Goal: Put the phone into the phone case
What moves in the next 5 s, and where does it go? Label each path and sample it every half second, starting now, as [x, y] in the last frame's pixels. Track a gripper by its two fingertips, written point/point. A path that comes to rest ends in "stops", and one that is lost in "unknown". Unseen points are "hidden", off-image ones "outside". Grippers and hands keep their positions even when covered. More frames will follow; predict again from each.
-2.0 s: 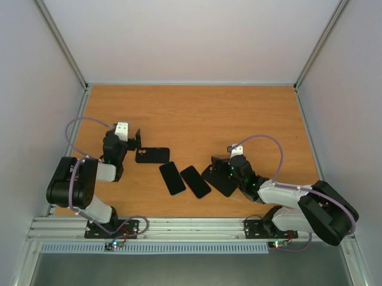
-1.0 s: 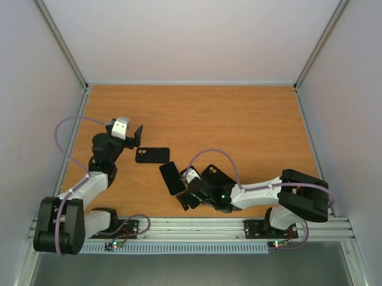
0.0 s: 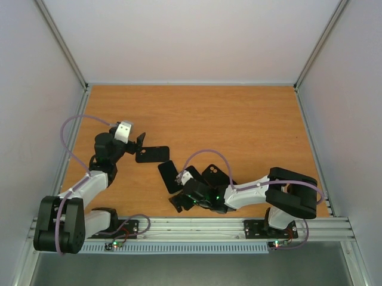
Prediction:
black phone with light rim: [171, 177] [171, 177] [171, 177] [171, 177] [171, 177] [172, 177] [176, 177] [183, 178] [179, 169] [172, 163] [169, 162]
black phone with dark rim: [196, 181] [208, 171] stops
black phone case: [219, 181] [233, 175] stops
robot's left gripper: [127, 126]/[145, 134] [127, 126]/[145, 134] [127, 129]/[145, 137] [128, 129]/[145, 137] [128, 129]/[146, 137] [128, 129]/[146, 137] [132, 128]/[149, 137] [152, 132]/[160, 143] [160, 149]/[161, 156] [163, 155]/[162, 159] [166, 161]/[165, 163]
robot's right gripper: [167, 195]/[184, 186] [182, 183]/[201, 178] [163, 178]/[180, 169] [157, 178]/[174, 168] [156, 179]/[175, 170] [163, 178]/[177, 172] [167, 180]/[181, 173] [176, 181]/[190, 172] [172, 175]/[187, 165] [164, 170]/[178, 158] [161, 168]/[175, 156]

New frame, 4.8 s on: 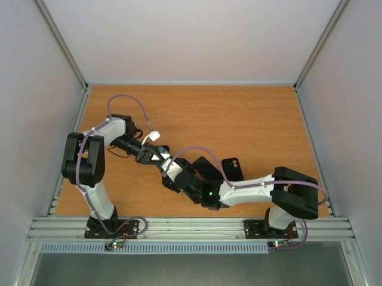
black phone with light rim: [169, 162] [169, 163] [166, 167] [167, 165] [168, 163] [168, 163] [168, 162] [165, 159] [164, 159] [167, 159] [173, 147]
robot's left gripper: [166, 160]/[165, 163] [166, 163]/[166, 163] [164, 166]/[164, 166] [164, 161]/[164, 162] [163, 161]/[163, 162] [163, 162]/[163, 163] [162, 161]/[162, 161] [160, 157]/[160, 157] [158, 157]/[158, 158] [159, 151]/[157, 163] [150, 143]/[149, 165]
robot's right gripper: [161, 169]/[175, 157] [161, 170]/[177, 156] [175, 156]/[196, 146] [189, 171]/[199, 165] [180, 172]/[185, 167] [171, 165]/[174, 160] [170, 166]/[173, 161] [168, 162]/[171, 156] [166, 159]/[167, 157] [166, 161]/[167, 160] [174, 149]/[175, 148]

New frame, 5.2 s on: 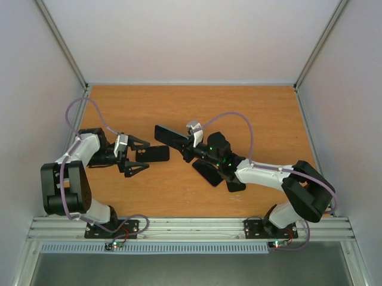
black phone with light rim: [174, 139] [177, 145] [170, 144] [170, 145] [161, 138] [163, 145] [166, 147] [171, 147] [174, 148] [176, 148] [178, 147]
robot's left gripper: [149, 143]/[149, 164] [123, 131]/[131, 153] [137, 148]/[143, 174] [121, 129]/[138, 136] [125, 131]/[142, 138] [127, 135]/[145, 141] [134, 145]/[149, 149] [140, 145]/[154, 148] [136, 143]/[152, 147] [134, 147]/[149, 150] [141, 150]/[152, 154]
robot's right gripper: [172, 137]/[173, 137] [173, 142]/[174, 141] [167, 141]/[168, 141] [167, 142]/[168, 142] [158, 135]/[159, 135] [160, 145]/[161, 145] [161, 145]/[162, 146] [167, 145]/[168, 145] [170, 146]/[171, 147] [173, 145]/[174, 145] [175, 145]/[176, 145]

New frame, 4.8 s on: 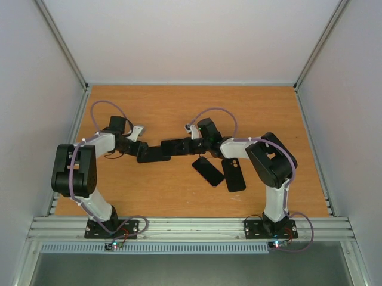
black phone with light rim: [178, 147] [180, 147] [181, 148] [182, 148] [182, 148] [181, 149] [177, 153] [174, 153] [170, 155] [167, 158] [166, 159]
black phone case: [153, 154] [158, 157] [160, 157] [161, 157] [163, 157] [165, 157] [165, 158] [166, 159] [165, 161] stops
robot's left gripper: [139, 149]/[151, 152] [143, 152]/[153, 156] [149, 146]/[160, 150] [139, 151]/[150, 155] [145, 155]/[156, 159] [152, 152]/[161, 155] [152, 152]/[161, 156] [152, 154]/[161, 157] [151, 156]/[160, 159] stops
robot's right gripper: [174, 144]/[175, 145] [176, 144]/[177, 144] [178, 146]/[178, 146] [178, 146]/[179, 146] [178, 145]/[179, 146] [178, 147]/[178, 147] [174, 153]/[174, 153] [170, 150]/[171, 151] [167, 154]/[168, 154] [165, 155]/[166, 156] [165, 157]/[165, 158]

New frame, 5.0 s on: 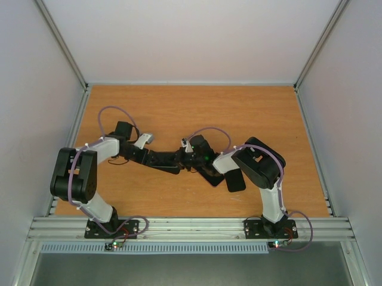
robot's right gripper: [165, 157]/[165, 158] [162, 158]/[163, 158] [160, 157]/[160, 158] [158, 156]/[158, 157] [156, 155]/[160, 159] [159, 157]/[164, 160] [161, 153]/[167, 157] [167, 150]/[173, 153] [175, 152]/[181, 155] [179, 156]/[182, 157] [180, 156]/[180, 157]

